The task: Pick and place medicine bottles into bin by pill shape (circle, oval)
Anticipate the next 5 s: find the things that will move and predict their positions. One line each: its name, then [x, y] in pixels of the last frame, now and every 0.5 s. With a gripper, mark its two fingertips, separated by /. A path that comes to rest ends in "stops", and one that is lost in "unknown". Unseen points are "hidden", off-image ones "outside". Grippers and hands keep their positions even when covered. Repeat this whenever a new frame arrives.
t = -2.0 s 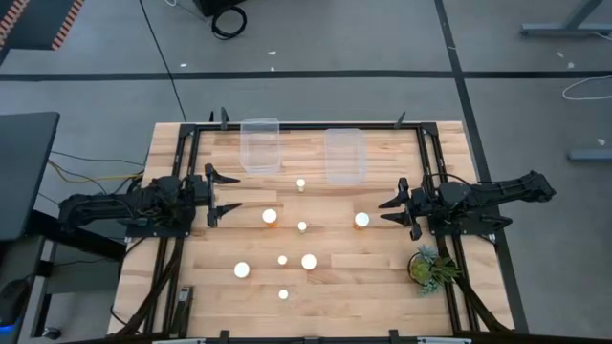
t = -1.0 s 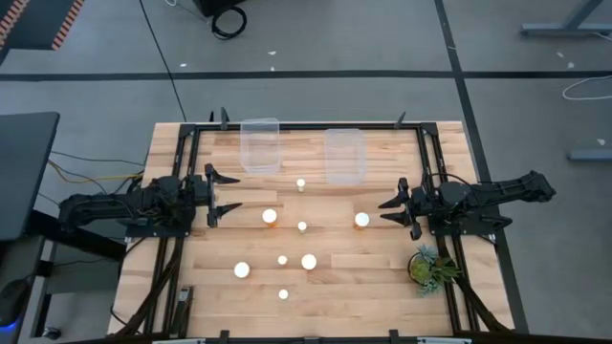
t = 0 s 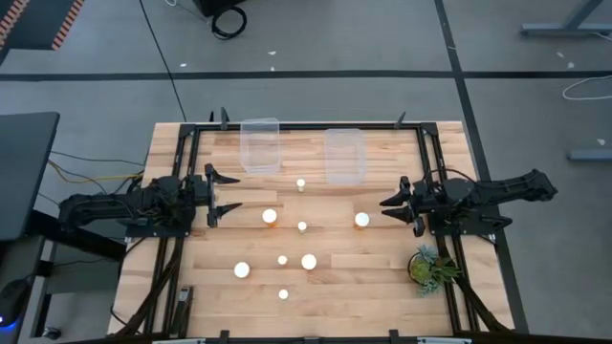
robot's right gripper: [381, 211]/[379, 204] [376, 205]/[375, 197] [371, 199]/[371, 190] [367, 199]/[366, 190] [365, 207]/[365, 195] [359, 215]/[359, 199] [352, 216]/[352, 198] [353, 219]/[352, 202] [355, 223]/[353, 207] [360, 227]/[357, 208] [362, 228]/[359, 209]

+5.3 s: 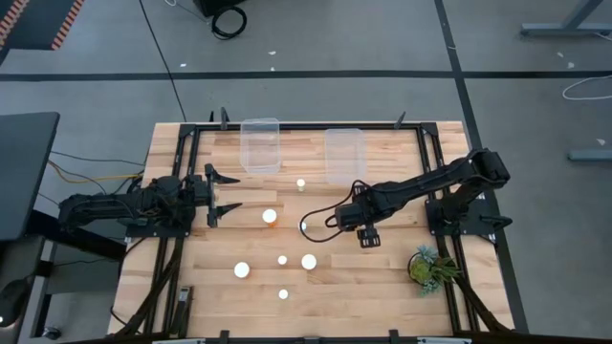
robot's right gripper: [361, 230]/[358, 211] [361, 233]/[359, 212] [360, 231]/[358, 213] [361, 231]/[361, 218] [360, 229]/[359, 216] [351, 222]/[351, 209] [343, 203]/[343, 189] [345, 177]/[348, 165] [349, 157]/[354, 146] [333, 137]/[338, 127] [334, 139]/[339, 129]

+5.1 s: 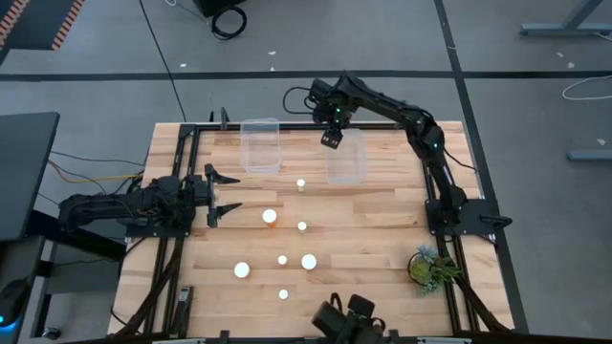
robot's right gripper: [333, 141]/[338, 131] [334, 152]/[338, 142] [331, 153]/[335, 143] [330, 153]/[335, 143] [332, 155]/[337, 143] [333, 146]/[340, 133] [328, 147]/[335, 132] [318, 170]/[322, 152] [314, 198]/[314, 180] [314, 229]/[312, 210] [311, 237]/[309, 219]

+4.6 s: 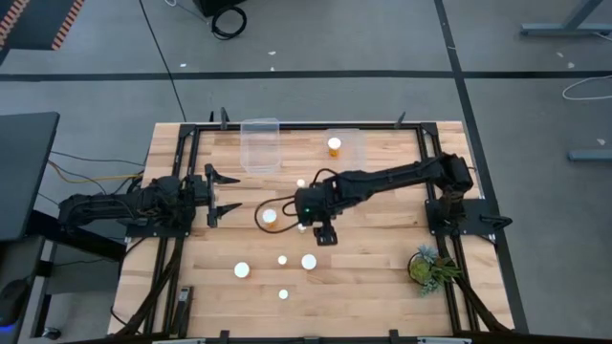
robot's right gripper: [315, 233]/[313, 214] [308, 238]/[306, 220] [299, 248]/[294, 229] [303, 270]/[293, 253] [309, 278]/[299, 261] [313, 279]/[299, 264] [313, 276]/[298, 260] [316, 274]/[302, 259] [314, 273]/[303, 260] [313, 272]/[304, 262] [310, 266]/[301, 255]

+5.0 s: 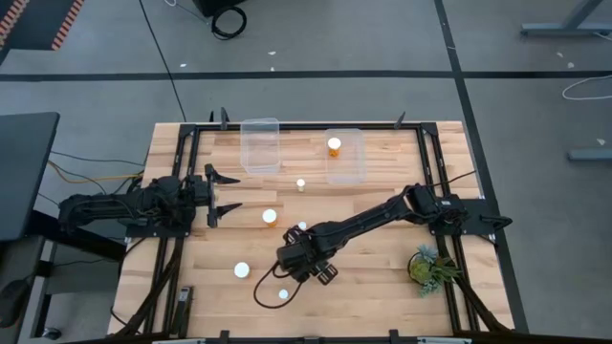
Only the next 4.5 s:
robot's right gripper: [310, 266]/[301, 255] [308, 253]/[300, 242] [303, 232]/[297, 220] [305, 204]/[301, 191] [310, 168]/[311, 156] [325, 143]/[329, 132] [336, 153]/[340, 143] [344, 163]/[348, 153] [346, 170]/[350, 160] [342, 169]/[346, 160]

